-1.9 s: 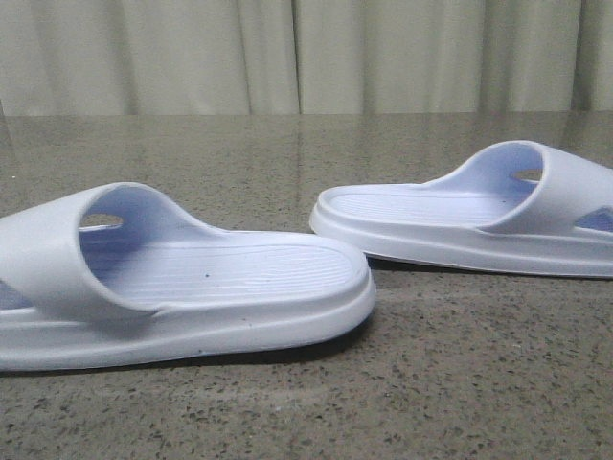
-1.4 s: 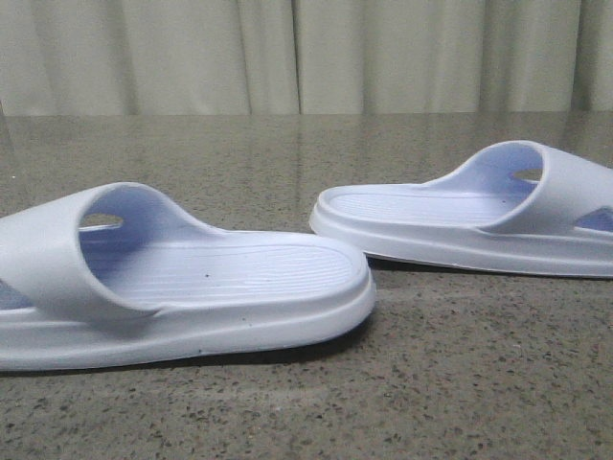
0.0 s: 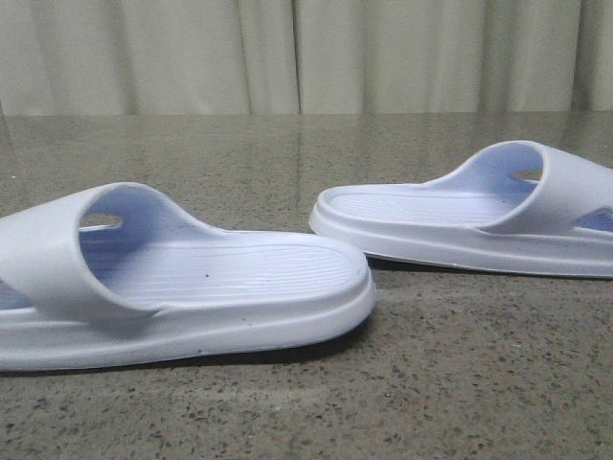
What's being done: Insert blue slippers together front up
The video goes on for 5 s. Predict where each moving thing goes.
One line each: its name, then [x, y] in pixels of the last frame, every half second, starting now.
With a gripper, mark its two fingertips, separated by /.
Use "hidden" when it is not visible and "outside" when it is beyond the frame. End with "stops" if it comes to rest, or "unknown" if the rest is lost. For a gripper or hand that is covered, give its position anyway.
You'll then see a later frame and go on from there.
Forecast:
light blue slipper: [163, 283] [163, 283] [163, 283] [163, 283] [163, 283] [163, 283] [163, 283] [163, 282] [167, 272] [172, 224] [179, 116]

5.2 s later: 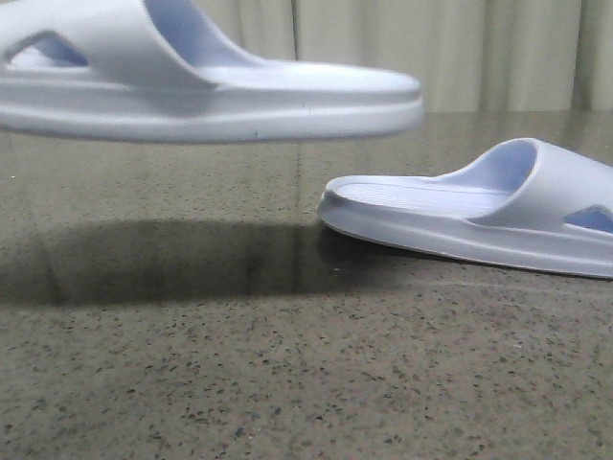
light blue slipper: [182, 77] [187, 46] [187, 47] [187, 48] [187, 48] [187, 49] [186, 51] [187, 52] [195, 43] [220, 8] [217, 19]
light blue slipper: [489, 211] [489, 211] [489, 211] [489, 211] [489, 211] [491, 206] [496, 187] hidden hidden hidden hidden

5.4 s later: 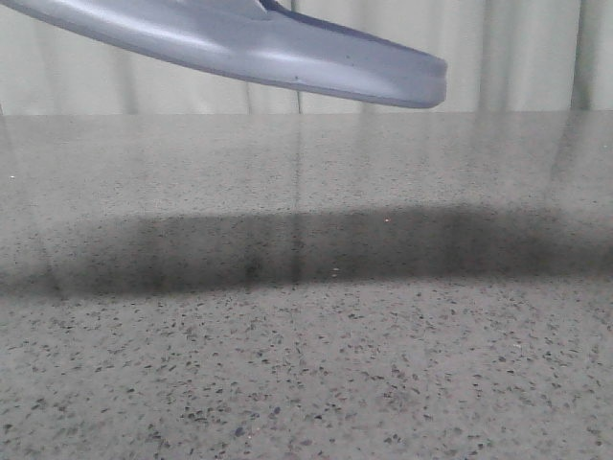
light blue slipper: [216, 27] [205, 37] [188, 48] [157, 68] [167, 53] [184, 51] [174, 129] [185, 178] [193, 219] [193, 226] [193, 225]
light blue slipper: hidden hidden [418, 10] [363, 43] [369, 33] [408, 29] [385, 117] [384, 148] [373, 166] stops
right gripper: outside outside outside [503, 54]/[529, 82] [514, 39]/[539, 69] outside outside outside outside outside outside

